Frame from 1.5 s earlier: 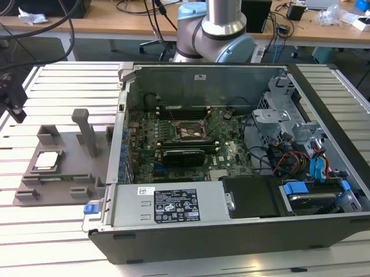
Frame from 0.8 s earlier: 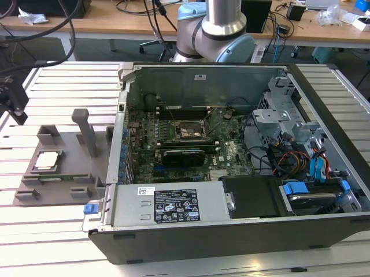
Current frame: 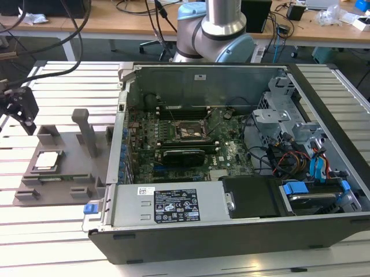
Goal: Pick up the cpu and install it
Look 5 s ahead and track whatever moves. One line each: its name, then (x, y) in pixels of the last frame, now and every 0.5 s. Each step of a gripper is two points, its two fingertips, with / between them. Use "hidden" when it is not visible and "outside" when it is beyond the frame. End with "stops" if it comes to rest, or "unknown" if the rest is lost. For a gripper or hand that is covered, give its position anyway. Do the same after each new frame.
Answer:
gripper: (33, 134)/(2, 135) (36, 135)/(5, 137) (37, 137)/(6, 138) (38, 138)/(7, 139) (39, 139)/(9, 140) (40, 140)/(10, 142) (41, 142)/(11, 143) (42, 143)/(12, 144) (42, 144)/(13, 145) stops

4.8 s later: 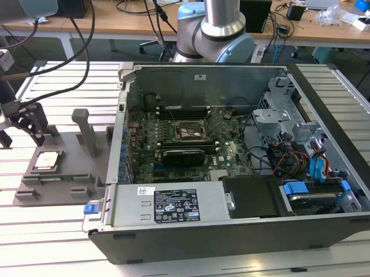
gripper: (43, 145)/(14, 146) (44, 146)/(15, 147) (44, 147)/(15, 148) (45, 148)/(16, 149) (47, 150)/(18, 151) (51, 151)/(23, 153) (55, 154)/(28, 156) (58, 157)/(31, 159) (60, 160)/(34, 161) (62, 161)/(36, 163) (63, 162)/(36, 164)

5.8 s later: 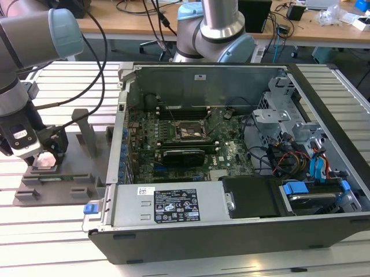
silver square CPU: (47, 160) (47, 160) (47, 160) (47, 160) (46, 159) (45, 158) (44, 157) (43, 156) (42, 155) stops
gripper: (63, 162)/(36, 164) (63, 162)/(37, 164) (64, 162)/(37, 164) (62, 162)/(39, 164) (60, 163)/(41, 164) (60, 163)/(41, 164) (58, 160)/(39, 161) (58, 158)/(38, 160) (57, 158)/(37, 159) stops

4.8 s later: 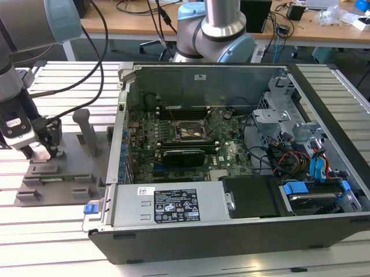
silver square CPU: (40, 154) (40, 152) (39, 151) (38, 150) (37, 149) (36, 147) (35, 145) (33, 143) (32, 141) (30, 139) (28, 137)
gripper: (56, 156)/(36, 157) (55, 155)/(35, 156) (55, 154)/(34, 155) (54, 153)/(33, 154) (53, 152)/(33, 153) (52, 150)/(31, 151) (51, 147)/(29, 149) (49, 146)/(28, 147) (49, 144)/(27, 146) (47, 141)/(25, 143) (46, 140)/(23, 141)

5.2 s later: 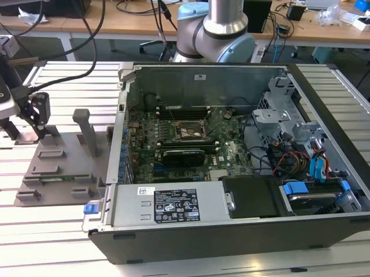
silver square CPU: (27, 136) (26, 134) (24, 132) (22, 129) (21, 127) (19, 124) (18, 122) (16, 119) (14, 117) (12, 114) (10, 111)
gripper: (45, 139)/(23, 140) (44, 136)/(21, 138) (42, 134)/(20, 136) (41, 132)/(18, 134) (39, 130)/(16, 131) (38, 127)/(14, 129) (36, 125)/(12, 126) (35, 123)/(11, 124) (33, 120)/(9, 121) (32, 117)/(7, 119) (30, 115)/(5, 116)

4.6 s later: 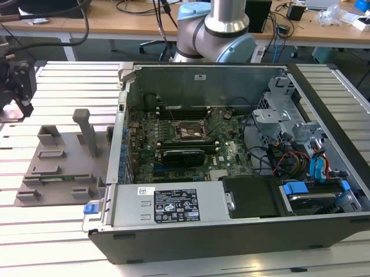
silver square CPU: (12, 113) (10, 110) (8, 107) (6, 105) (5, 102) (3, 100) (2, 97) (1, 95) (1, 92) (1, 89) (1, 86)
gripper: (31, 117)/(6, 118) (30, 114)/(4, 116) (28, 112)/(3, 113) (26, 109)/(0, 110) (25, 107)/outside (24, 105)/outside (22, 103)/outside (21, 101)/outside (20, 99)/outside (17, 95)/outside (15, 91)/outside

